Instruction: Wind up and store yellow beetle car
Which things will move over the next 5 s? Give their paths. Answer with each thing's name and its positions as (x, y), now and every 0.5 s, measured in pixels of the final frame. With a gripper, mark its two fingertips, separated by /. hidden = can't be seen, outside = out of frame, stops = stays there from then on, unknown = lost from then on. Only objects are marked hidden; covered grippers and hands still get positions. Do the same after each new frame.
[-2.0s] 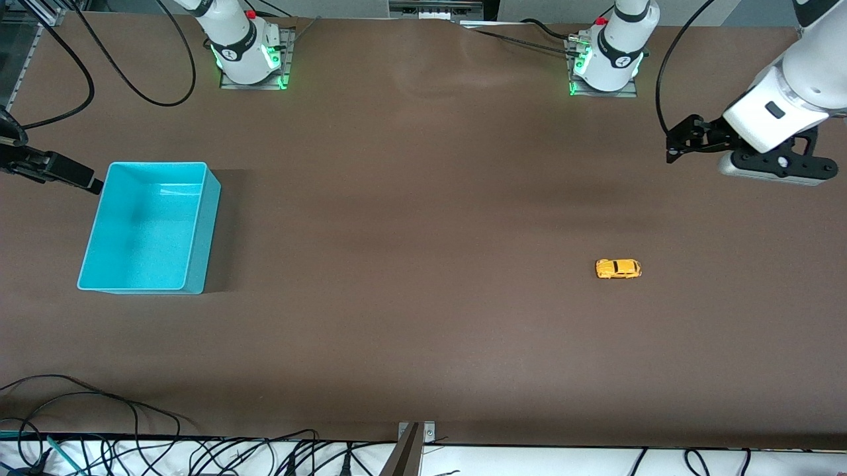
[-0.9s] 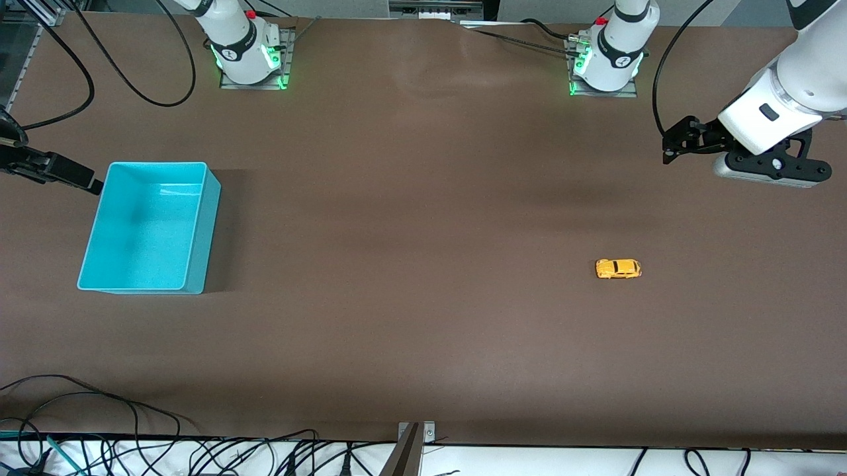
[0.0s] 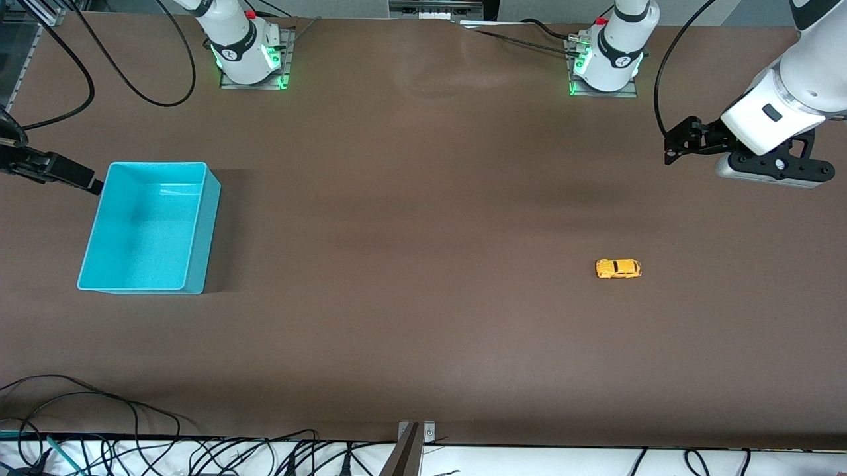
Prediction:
robot's left gripper: (668, 159)/(721, 166) (668, 159)/(721, 166) (668, 159)/(721, 166) (668, 159)/(721, 166) (668, 159)/(721, 166) (668, 159)/(721, 166) (667, 158)/(720, 168) (654, 172)/(700, 190) (641, 207)/(673, 238) (626, 238)/(641, 274) (624, 244)/(630, 279)

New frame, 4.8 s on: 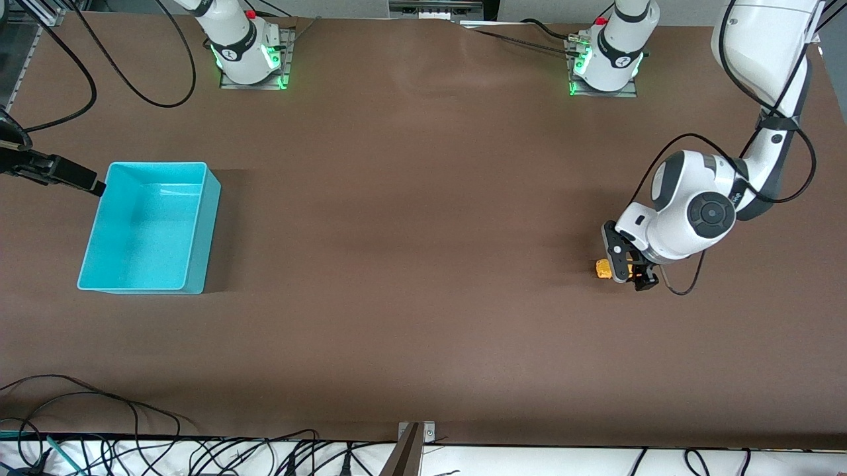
yellow beetle toy car: (618, 268) (618, 268) (618, 268) (617, 267) (616, 266) (639, 267) (659, 267) (675, 267) (692, 267) (687, 267) (615, 266)
robot's left gripper: (621, 244)/(630, 279) (626, 249)/(629, 283) (621, 250)/(624, 282) (619, 258)/(620, 275) (618, 258)/(619, 274) (638, 259)/(640, 275) (680, 260)/(681, 276) (689, 260)/(691, 276) (694, 260)/(696, 276) (694, 249)/(696, 276) (701, 239)/(699, 275)

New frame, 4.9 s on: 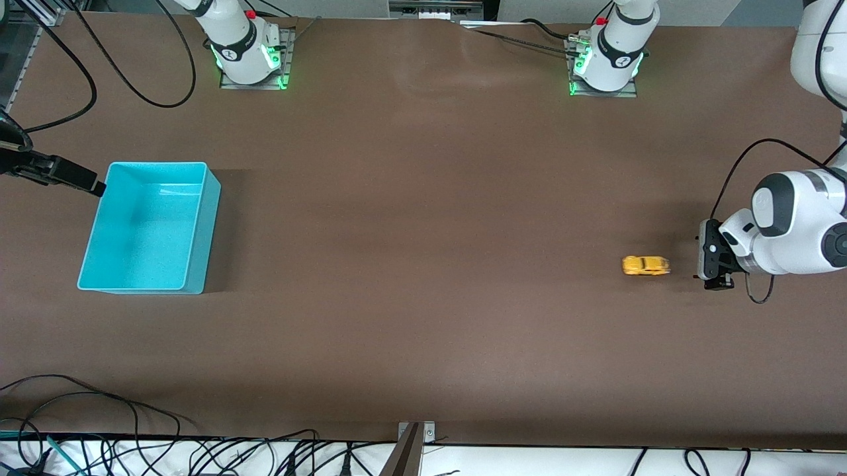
yellow beetle toy car: (646, 266) (490, 269) (351, 276) (230, 284) stops
robot's left gripper: (699, 241)/(698, 276) (703, 228)/(702, 267) (691, 219)/(693, 260) (686, 214)/(692, 256) (668, 195)/(691, 235) (658, 172)/(701, 200) (644, 150)/(693, 172) (666, 158)/(718, 171) stops
robot's right gripper: (51, 181)/(100, 190) (51, 181)/(100, 190) (51, 181)/(101, 190) (51, 181)/(101, 190) (85, 191)/(136, 196) (147, 253)/(194, 236) (168, 294)/(202, 261) (193, 304)/(214, 268) (217, 310)/(230, 275) (222, 309)/(234, 278) (228, 301)/(232, 290)

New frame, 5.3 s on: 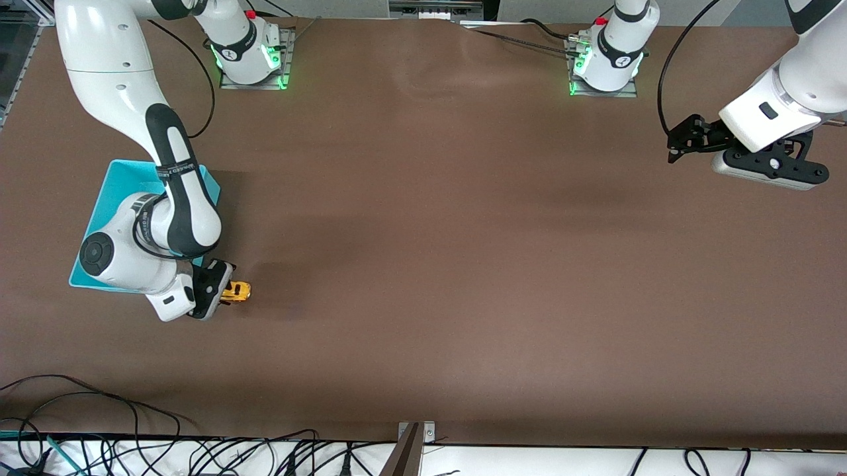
yellow beetle toy car: (229, 291) (228, 291) (228, 291) (228, 291) (228, 291) (226, 289) (215, 281) (189, 262) (150, 241) (152, 233) (157, 231)
robot's right gripper: (228, 303)/(233, 290) (224, 307)/(234, 286) (226, 304)/(235, 283) (225, 299)/(234, 277) (223, 299)/(233, 278) (224, 297)/(231, 283) (224, 296)/(231, 281) (179, 268)/(191, 253) (132, 243)/(144, 228) (147, 240)/(159, 228) (144, 234)/(155, 223)

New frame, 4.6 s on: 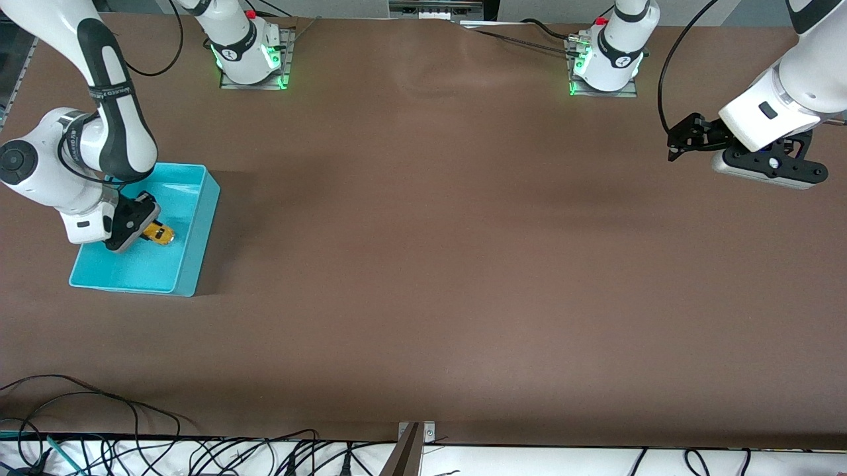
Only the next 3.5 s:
robot's right gripper: (146, 238)/(157, 225) (148, 235)/(158, 223) (150, 238)/(163, 224) (137, 248)/(158, 225) (95, 234)/(125, 211) (36, 194)/(87, 179) (34, 185)/(91, 178) (47, 178)/(103, 175)

